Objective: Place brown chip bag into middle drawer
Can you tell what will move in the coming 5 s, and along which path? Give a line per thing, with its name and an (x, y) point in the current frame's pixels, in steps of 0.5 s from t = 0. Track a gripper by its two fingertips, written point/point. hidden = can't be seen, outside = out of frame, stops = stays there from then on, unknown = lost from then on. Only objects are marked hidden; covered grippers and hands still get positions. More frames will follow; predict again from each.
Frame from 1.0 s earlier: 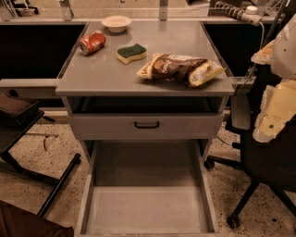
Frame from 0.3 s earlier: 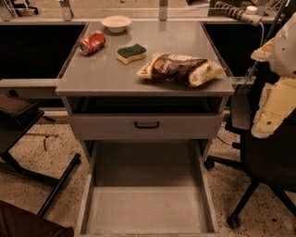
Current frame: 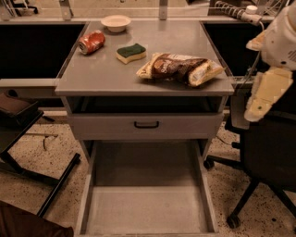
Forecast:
brown chip bag: (181, 69) (181, 69) (181, 69) (181, 69) (181, 69) (181, 69) (181, 69) (182, 68) (189, 71) (190, 80) (191, 88)
robot gripper: (251, 118)/(247, 45) (239, 98)/(240, 37) (232, 90)/(235, 36) (210, 87)/(211, 36) (191, 87)/(194, 39) (181, 87)/(185, 45) (179, 88)/(182, 53) (178, 80)/(182, 58) (185, 75)/(189, 57) (187, 83)/(191, 64) (189, 91)/(193, 71)

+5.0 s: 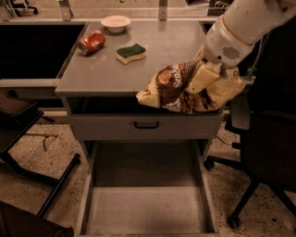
brown chip bag: (191, 88) (187, 102) (182, 116) (175, 136) (164, 171) (149, 186) (140, 190) (134, 188) (128, 187) (127, 192) (127, 194)
robot gripper: (189, 91)/(193, 71) (185, 105)/(189, 86) (180, 119)/(184, 102) (175, 141)/(179, 125) (167, 177)/(170, 162) (153, 192)/(156, 178) (144, 196)/(147, 182) (137, 193)/(140, 181) (130, 191)/(134, 179) (128, 196)/(132, 184) (127, 198)/(131, 186)

